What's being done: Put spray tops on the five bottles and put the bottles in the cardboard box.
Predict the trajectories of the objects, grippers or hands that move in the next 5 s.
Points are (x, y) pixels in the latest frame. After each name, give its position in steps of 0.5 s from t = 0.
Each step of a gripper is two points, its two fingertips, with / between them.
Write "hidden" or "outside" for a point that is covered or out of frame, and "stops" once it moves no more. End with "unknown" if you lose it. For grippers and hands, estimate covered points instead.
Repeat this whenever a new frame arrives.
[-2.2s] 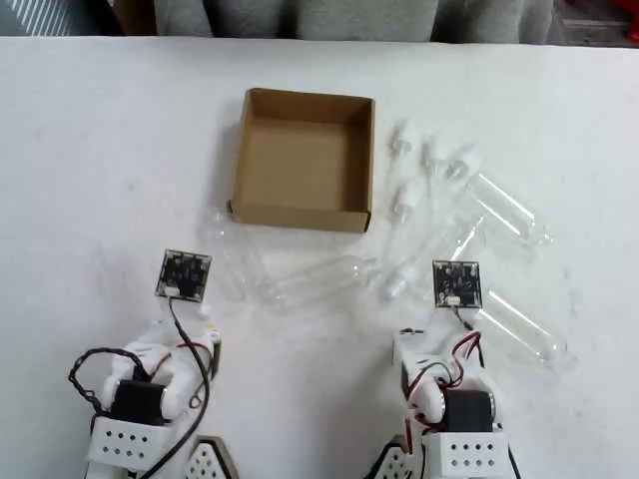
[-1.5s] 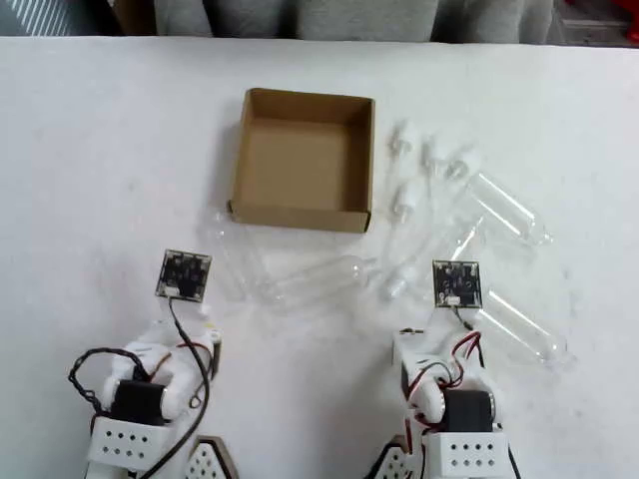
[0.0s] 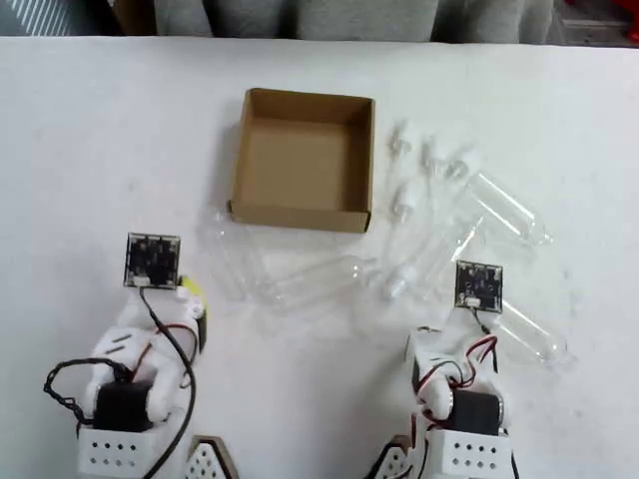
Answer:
clear plastic bottle: (237, 258) (237, 258) (237, 258) (237, 258) (237, 258) (237, 258) (237, 258) (192, 285) (182, 293) stops
left gripper: (174, 278)/(185, 277) (165, 249)/(174, 249) (180, 233)/(202, 230) (186, 237)/(218, 230) (193, 241)/(235, 231) (200, 244)/(246, 233) (207, 245)/(254, 235) (176, 274)/(223, 274) (164, 270)/(225, 271) (165, 270)/(230, 273) (170, 276)/(232, 281)
right gripper: (421, 328)/(432, 330) (431, 328)/(443, 331) (431, 328)/(443, 331) (432, 310)/(444, 313) (432, 293)/(444, 296) (432, 285)/(444, 288) stops

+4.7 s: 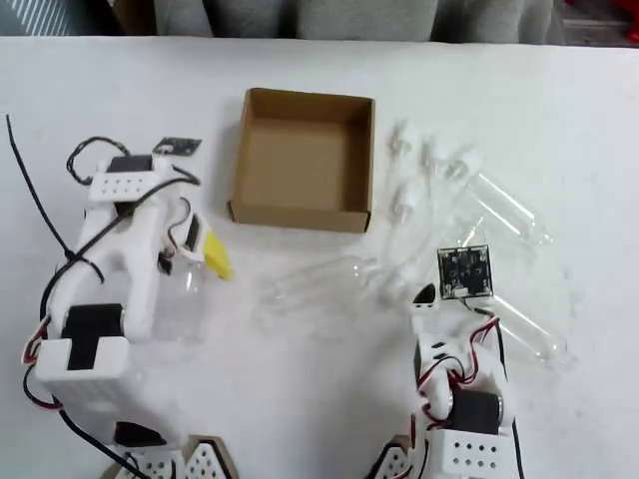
clear plastic bottle: (184, 294) (184, 294) (181, 291) (178, 287) (176, 285) (175, 284) (175, 283) (175, 283) (177, 283) (171, 282) (152, 286)
left gripper: (168, 274)/(231, 278) (171, 277)/(233, 282) (167, 273)/(223, 277) (162, 268)/(214, 272) (158, 265)/(210, 267) (153, 263)/(214, 263) (152, 263)/(216, 262) (154, 265)/(218, 267) (160, 264)/(222, 266) (160, 265)/(200, 268) (139, 269)/(183, 271)
right gripper: (432, 283)/(444, 287) (432, 283)/(444, 287) (432, 283)/(444, 287) (432, 283)/(444, 287) (432, 284)/(444, 287) (432, 284)/(444, 287) (432, 284)/(444, 287) (432, 284)/(444, 287) (432, 284)/(444, 287) (432, 284)/(444, 287) (458, 252)/(471, 254)

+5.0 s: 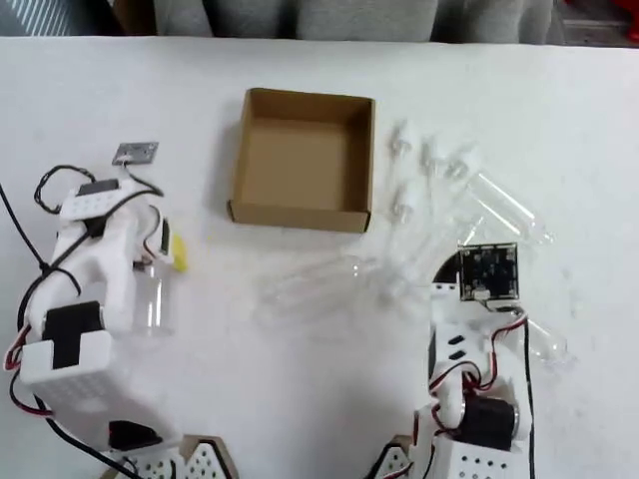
clear plastic bottle: (152, 286) (151, 287) (150, 288) (150, 288) (150, 288) (150, 288) (150, 288) (150, 288) (150, 288) (150, 287) (168, 258)
left gripper: (139, 269)/(183, 271) (137, 270)/(181, 272) (136, 270)/(180, 272) (136, 270)/(180, 272) (136, 270)/(180, 272) (136, 270)/(180, 272) (136, 270)/(180, 272) (136, 270)/(180, 272) (136, 270)/(180, 272) (136, 269)/(179, 271) (153, 234)/(200, 239)
right gripper: (458, 252)/(471, 254) (438, 226)/(460, 228) (417, 200)/(449, 202) (397, 194)/(432, 196) (391, 197)/(427, 200) (391, 201)/(426, 204) (391, 204)/(424, 205) (390, 202)/(422, 202) (395, 200)/(418, 201) (411, 177)/(430, 179) (425, 140)/(450, 143)

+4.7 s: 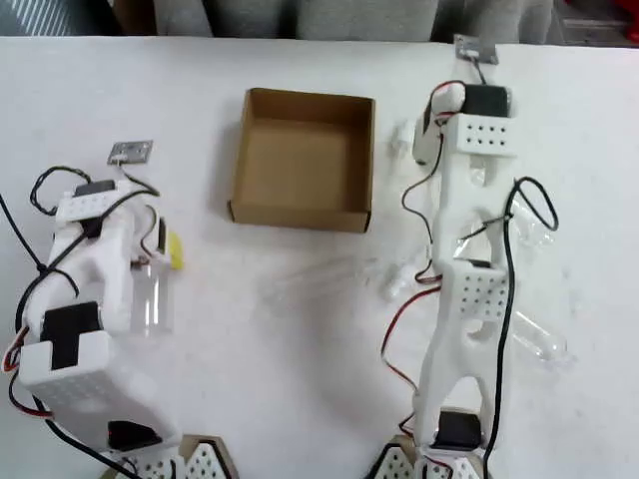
clear plastic bottle: (150, 285) (180, 240) (210, 196) (243, 217) (252, 240) (253, 243) stops
white spray top: hidden hidden (459, 96) (369, 57) (275, 67) (254, 73) (255, 79) (260, 93) (257, 90) (249, 122) (247, 173)
left gripper: (136, 268)/(179, 269) (165, 211)/(214, 219) (195, 154)/(249, 169) (225, 183)/(284, 193) (234, 211)/(295, 219) (235, 216)/(294, 225) (236, 216)/(294, 225) (236, 215)/(294, 228) stops
right gripper: (420, 161)/(439, 163) (428, 127)/(457, 130) (435, 93)/(474, 97) (344, 42)/(389, 38) (247, 53)/(292, 42) (226, 59)/(270, 45) (227, 66)/(270, 52) (232, 81)/(274, 67) (230, 78)/(272, 64) (225, 114)/(264, 103) (226, 171)/(259, 157)

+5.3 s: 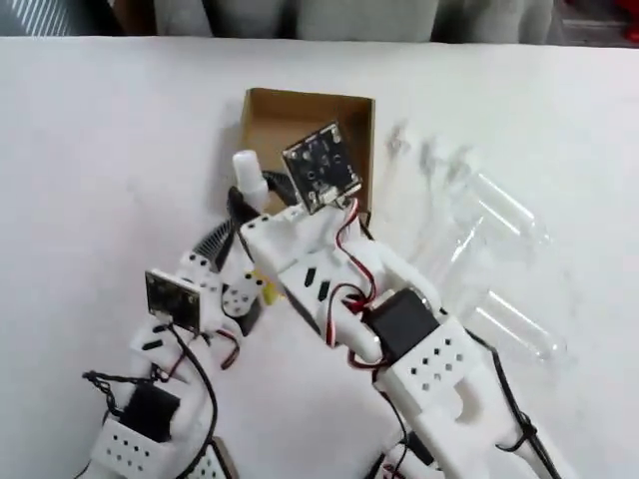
clear plastic bottle: (253, 245) (253, 245) (253, 245) (253, 245) (253, 245) (251, 237) (250, 228) (248, 221) (237, 197) (238, 138) (248, 126)
white spray top: (252, 189) (254, 204) (252, 203) (251, 203) (251, 203) (247, 200) (244, 197) (240, 195) (227, 169) (235, 86) (246, 76)
left gripper: (237, 218)/(293, 231) (236, 219)/(293, 232) (236, 220)/(293, 233) (237, 218)/(293, 232) (238, 218)/(294, 232) (233, 209)/(292, 221) (228, 200)/(291, 211) (222, 192)/(291, 201) (207, 166)/(281, 175) (215, 95)/(281, 100) (229, 86)/(286, 90)
right gripper: (233, 187)/(263, 172) (231, 202)/(272, 179) (226, 208)/(267, 184) (217, 151)/(233, 145) (226, 151)/(234, 140) (310, 181)/(319, 175) (394, 211)/(405, 210) (460, 245)/(472, 249) (450, 297)/(462, 300) stops

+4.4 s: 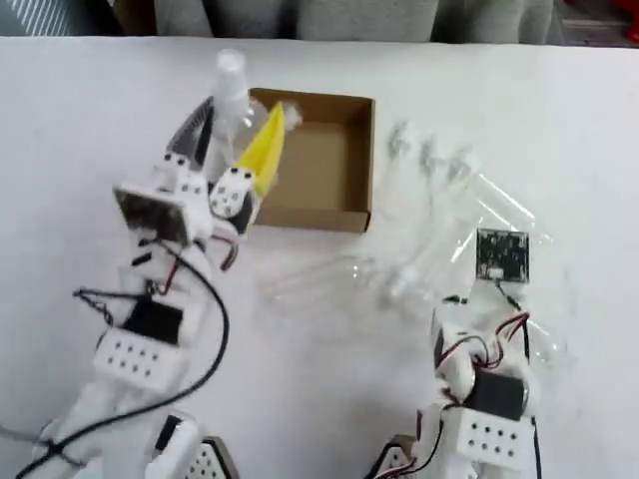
clear plastic bottle: (237, 141) (246, 128) (255, 115) (265, 103) (263, 104) (263, 101) (265, 103) (266, 106) stops
white spray top: (233, 88) (244, 78) (255, 68) (267, 58) (264, 59) (264, 56) (265, 59) (267, 65) stops
left gripper: (213, 97)/(281, 102) (226, 88)/(285, 92) (239, 79)/(289, 82) (253, 70)/(294, 73) (250, 70)/(291, 73) (250, 68)/(292, 72) (246, 73)/(294, 78) (241, 80)/(297, 86) (234, 89)/(294, 96) (211, 113)/(257, 118) (196, 143)/(219, 149)

